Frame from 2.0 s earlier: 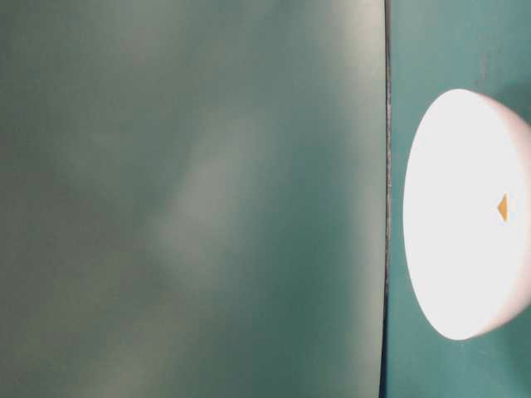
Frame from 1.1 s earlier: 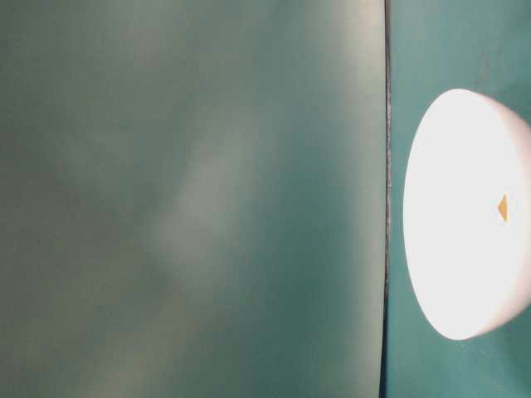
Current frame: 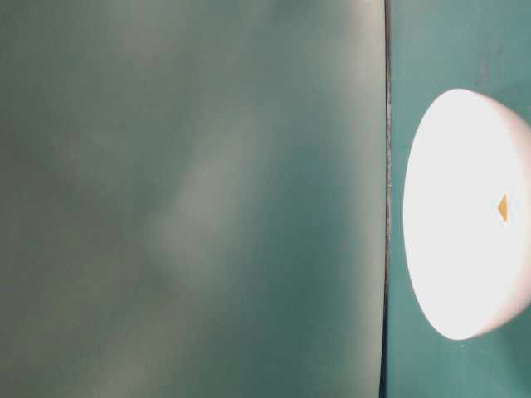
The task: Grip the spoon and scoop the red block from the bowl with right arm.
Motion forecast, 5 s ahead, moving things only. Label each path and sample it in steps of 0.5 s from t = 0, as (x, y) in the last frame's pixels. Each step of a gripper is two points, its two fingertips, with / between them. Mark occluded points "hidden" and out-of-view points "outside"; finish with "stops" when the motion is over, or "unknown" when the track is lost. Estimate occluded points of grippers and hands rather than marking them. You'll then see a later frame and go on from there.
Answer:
red plastic spoon: hidden hidden hidden hidden hidden hidden (457, 12) (330, 53) (260, 114) (241, 175) (319, 177)
black robot gripper: outside outside outside outside outside outside outside outside outside (188, 85)/(200, 79) (247, 108)/(257, 100)

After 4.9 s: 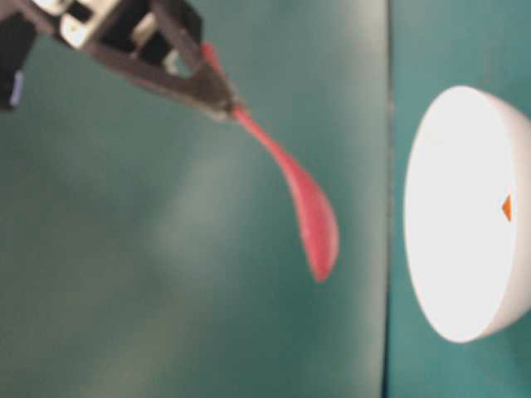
red plastic spoon: (297, 191) (382, 138) (414, 138) (446, 139) (470, 152) (461, 193) (450, 226) (455, 219) (462, 205) (452, 211) (431, 190)
small red block: (510, 208) (510, 208) (512, 211) (514, 214) (511, 227) (495, 265) (476, 284) (479, 279) (487, 270) (471, 274) (442, 248)
black robot gripper: (228, 114)/(240, 107) (302, 88)/(308, 81) (336, 96)/(340, 91) (370, 105)/(372, 100) (391, 120)/(393, 116) (387, 154)/(389, 149) (377, 182)/(381, 177) (386, 175)/(390, 170) (399, 162)/(402, 157) (390, 157)/(394, 152) (374, 123)/(380, 118)

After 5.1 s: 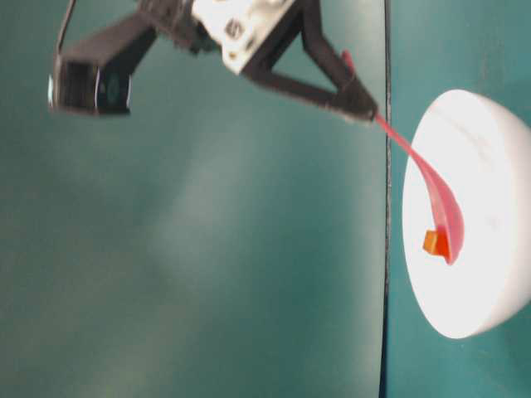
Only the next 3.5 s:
red plastic spoon: (428, 187) (406, 167) (267, 175) (210, 181) stops
small red block: (437, 243) (405, 222) (269, 225) (216, 227) stops
black robot gripper: (372, 118)/(377, 112) (353, 86)/(361, 80) (224, 96)/(236, 91) (165, 102)/(178, 96) (160, 101)/(172, 96) stops

